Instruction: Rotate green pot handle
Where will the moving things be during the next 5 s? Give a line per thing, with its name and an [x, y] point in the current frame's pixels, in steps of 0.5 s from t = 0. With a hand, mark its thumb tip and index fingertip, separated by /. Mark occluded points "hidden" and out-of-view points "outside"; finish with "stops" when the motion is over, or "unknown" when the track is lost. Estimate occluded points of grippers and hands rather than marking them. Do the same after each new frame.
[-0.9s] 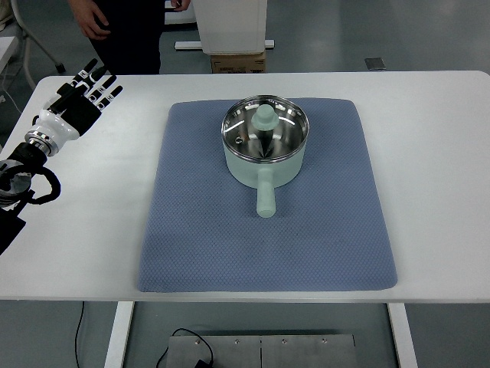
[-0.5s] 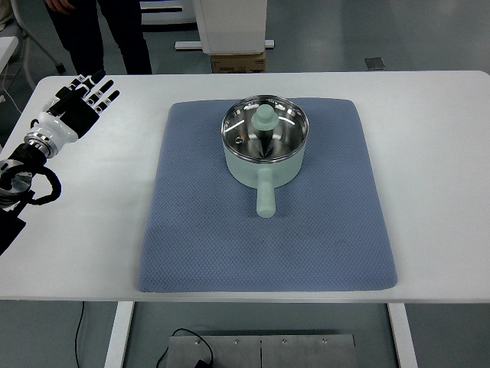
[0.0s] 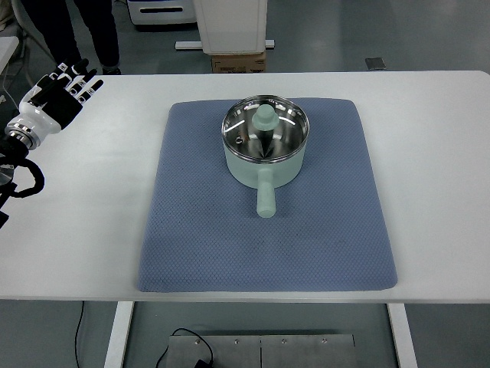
green pot with glass lid: [265, 146] [265, 146] [265, 146] [265, 146] [265, 146] [264, 146] [259, 146] [256, 144] stops
black and white robot hand: [46, 81]/[65, 65] [130, 29]/[159, 9] [270, 97]/[284, 72] [299, 183]/[312, 150] [281, 218]/[293, 184] [257, 234]/[270, 199] [230, 233]/[240, 198] [195, 223]/[203, 189] [165, 201]/[168, 169] [148, 152]/[145, 124] [130, 79]/[153, 52]

